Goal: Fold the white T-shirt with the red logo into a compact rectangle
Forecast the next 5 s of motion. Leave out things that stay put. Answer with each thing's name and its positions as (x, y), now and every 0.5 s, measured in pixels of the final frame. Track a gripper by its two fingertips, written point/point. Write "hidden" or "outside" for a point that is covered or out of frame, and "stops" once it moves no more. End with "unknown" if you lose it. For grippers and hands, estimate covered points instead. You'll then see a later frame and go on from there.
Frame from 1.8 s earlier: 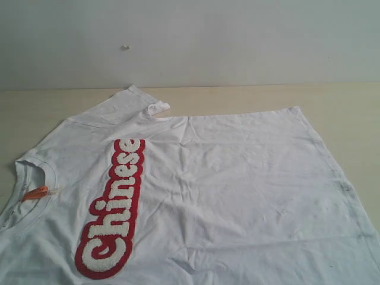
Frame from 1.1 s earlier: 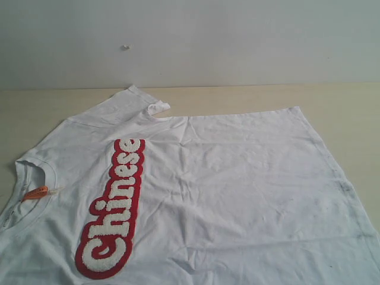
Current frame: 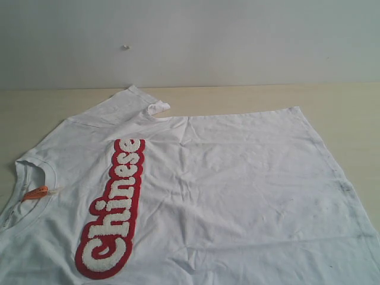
robot's left gripper: outside outside outside outside outside outside (6, 131)/(3, 200) outside (17, 158)/outside (25, 183)/outside (31, 184)/(6, 230)
robot's right gripper: outside outside outside (376, 64)/(376, 64) (367, 111)/(367, 110) (373, 127)/(373, 126) (371, 125)/(371, 125) (366, 125)/(367, 124) (361, 119)/(361, 119) (353, 115)/(353, 115) (352, 115)/(352, 115)

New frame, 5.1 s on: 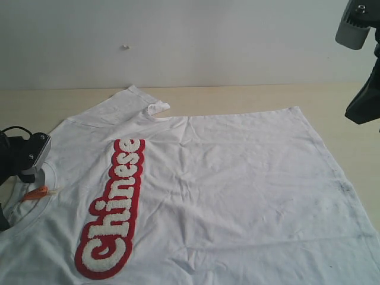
robot's right gripper: (351, 115)/(351, 115) (342, 109)/(342, 108) (339, 107)/(339, 106) (334, 166)/(333, 105) (351, 164)/(348, 98) outside/(370, 108) (376, 174)/(354, 125) (357, 186)/(336, 144) (346, 194)/(328, 153) (344, 199)/(327, 159) (347, 199)/(329, 159)

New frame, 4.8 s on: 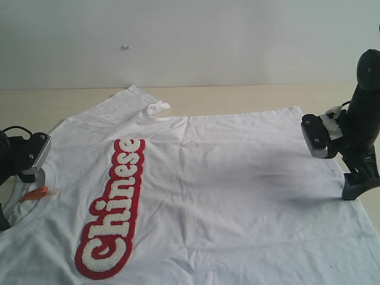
robot's left gripper: (31, 184)/(6, 230) (31, 184)/(6, 230) (31, 184)/(6, 230) (31, 184)/(6, 230) (31, 184)/(6, 230) (31, 184)/(6, 230) (31, 184)/(6, 230) (31, 184)/(6, 230) (31, 184)/(6, 230) (31, 185)/(6, 231) (21, 206)/(19, 209)
robot's right gripper: (347, 199)/(329, 159) (348, 201)/(329, 161) (349, 201)/(330, 161) (350, 201)/(330, 161) (346, 180)/(344, 177) stops

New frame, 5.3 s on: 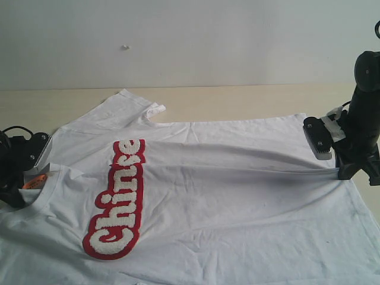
white T-shirt with red logo: (186, 199) (186, 199) (180, 192) (175, 184) (165, 79) (161, 51) (169, 95) (160, 113) (166, 86) (155, 136) (146, 165)
robot's left gripper: (21, 206)/(19, 209) (21, 206)/(19, 209) (21, 205)/(20, 209) (19, 187)/(18, 190) outside outside outside outside outside outside outside
robot's right gripper: (345, 180)/(344, 177) (345, 180)/(344, 177) (345, 181)/(343, 177) (350, 163)/(348, 160) (372, 5)/(373, 1) outside outside (359, 29)/(362, 26) outside outside (321, 123)/(325, 122)

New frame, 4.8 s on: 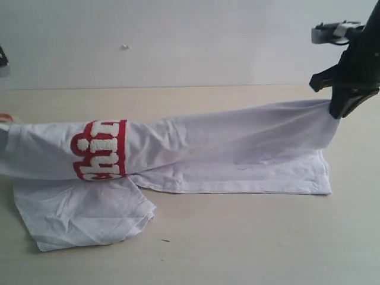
white T-shirt with red logo: (148, 166) (143, 163) (142, 163) (142, 163) (147, 165) (151, 166) (151, 166) (153, 166) (155, 166) (155, 166) (162, 161)
robot's left gripper: outside (1, 86)/(13, 103) (28, 117)/(28, 117) (43, 165)/(44, 165) (42, 157)/(42, 157) (103, 129)/(104, 129) (97, 139)/(97, 139) (68, 135)/(68, 135) (101, 171)/(102, 171) (125, 217)/(141, 238) (126, 227)/(129, 231)
robot's right gripper: (335, 114)/(338, 114) (311, 88)/(326, 84) (280, 96)/(280, 96) (268, 146)/(269, 146) (293, 144)/(293, 144) (189, 108)/(189, 108) (207, 131)/(207, 131) (235, 122)/(236, 122) (256, 107)/(256, 107) (276, 85)/(277, 85) (277, 90)/(277, 90)

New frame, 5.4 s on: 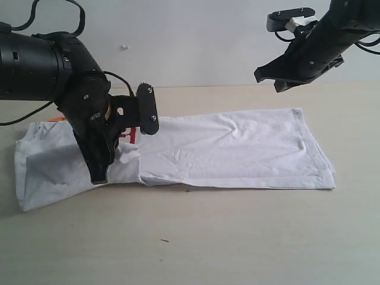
white T-shirt with red logo: (170, 154) (173, 152) (173, 152) (173, 152) (174, 152) (175, 151) (175, 151) (175, 152) (175, 154) (180, 158) (185, 161)
robot's left gripper: (108, 146)/(108, 151) (143, 124)/(140, 145) (98, 134)/(103, 141) (113, 147)/(113, 148) (111, 152)/(111, 152) (113, 125)/(114, 126) (93, 109)/(98, 112) (46, 166)/(52, 166) (43, 179)/(49, 180) (34, 180)/(41, 180) outside/(21, 154)
robot's right gripper: (277, 89)/(277, 89) (277, 84)/(278, 84) (277, 85)/(278, 84) (277, 83)/(278, 83) (277, 83)/(277, 83) (277, 79)/(277, 79) (280, 86)/(280, 86) (292, 139)/(292, 139) (296, 166)/(296, 166) (313, 177)/(313, 177) (316, 136)/(331, 136)

